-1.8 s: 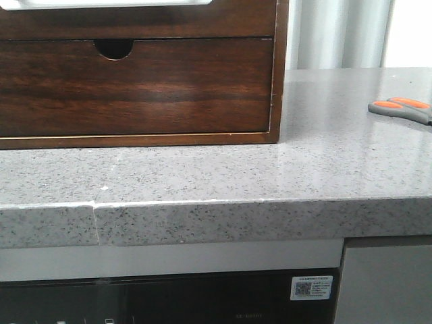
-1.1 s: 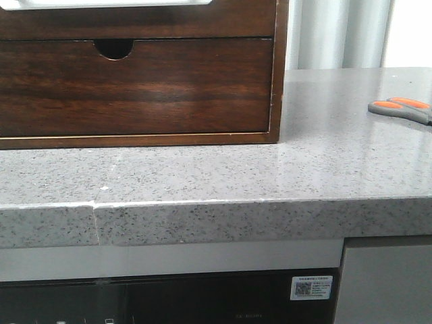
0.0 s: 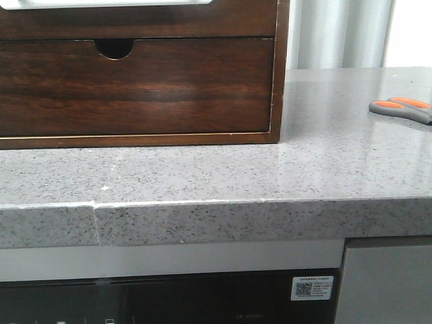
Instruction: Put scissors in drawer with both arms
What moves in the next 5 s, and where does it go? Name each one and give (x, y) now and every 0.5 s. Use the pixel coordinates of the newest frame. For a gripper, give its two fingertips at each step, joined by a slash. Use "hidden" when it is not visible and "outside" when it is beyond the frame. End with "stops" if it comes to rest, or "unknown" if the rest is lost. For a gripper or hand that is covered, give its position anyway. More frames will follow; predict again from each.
wooden drawer with white handle: (135, 18) (135, 18) (135, 18) (135, 18) (135, 18) (135, 18) (135, 18) (135, 18) (137, 19) (147, 24) (152, 26)
left gripper: outside outside outside outside outside outside (89, 3)/(77, 0) (82, 6)/(72, 0) (67, 5)/(62, 0) (34, 7)/(30, 0) (14, 9)/(10, 1)

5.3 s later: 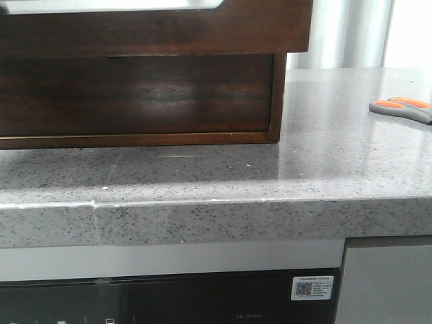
grey and orange scissors: (407, 111) (407, 111) (407, 111) (407, 111) (407, 111) (407, 111) (408, 110) (398, 91) (376, 44) hidden hidden
right gripper: outside outside outside (423, 67)/(431, 62) (410, 97)/(431, 91) (409, 114)/(431, 106) (406, 116)/(431, 108) (397, 102)/(408, 95) (381, 54)/(398, 53) outside outside

